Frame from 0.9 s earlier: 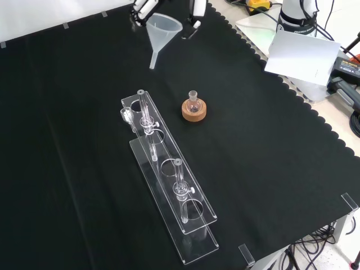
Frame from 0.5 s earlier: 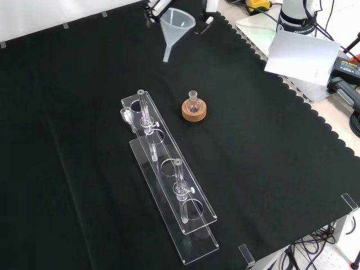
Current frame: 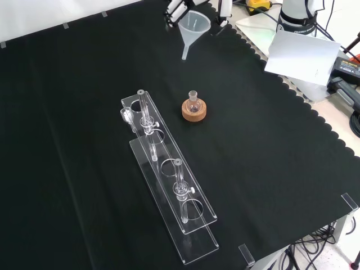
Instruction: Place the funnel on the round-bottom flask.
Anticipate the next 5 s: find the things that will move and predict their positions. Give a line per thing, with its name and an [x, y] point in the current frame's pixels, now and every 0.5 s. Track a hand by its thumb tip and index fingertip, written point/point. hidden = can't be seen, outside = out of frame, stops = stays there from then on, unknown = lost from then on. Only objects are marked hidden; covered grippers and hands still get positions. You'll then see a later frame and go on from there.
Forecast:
translucent plastic funnel: [192, 29] [196, 39] [197, 55] [197, 62] [195, 59] [195, 64] [192, 69] [191, 72] [191, 72] [193, 75] [194, 78]
white and black robot hand: [214, 33]/[174, 26] [219, 43]/[177, 41] [217, 58]/[179, 59] [217, 65]/[178, 66] [214, 61]/[175, 61] [213, 66]/[175, 68] [211, 71]/[173, 73] [209, 74]/[172, 76] [208, 74]/[172, 77] [210, 76]/[173, 79] [212, 79]/[175, 83]

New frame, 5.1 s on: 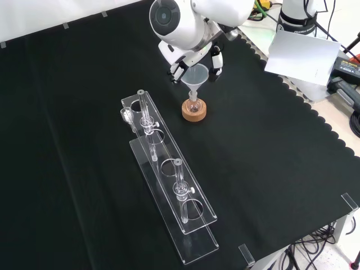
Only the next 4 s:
white and black robot hand: [212, 80]/[175, 83] [211, 80]/[175, 83] [210, 80]/[174, 84] [210, 81]/[174, 86] [211, 82]/[175, 88] [211, 82]/[174, 88] [210, 83]/[171, 89] [215, 84]/[169, 87] [217, 79]/[171, 83]

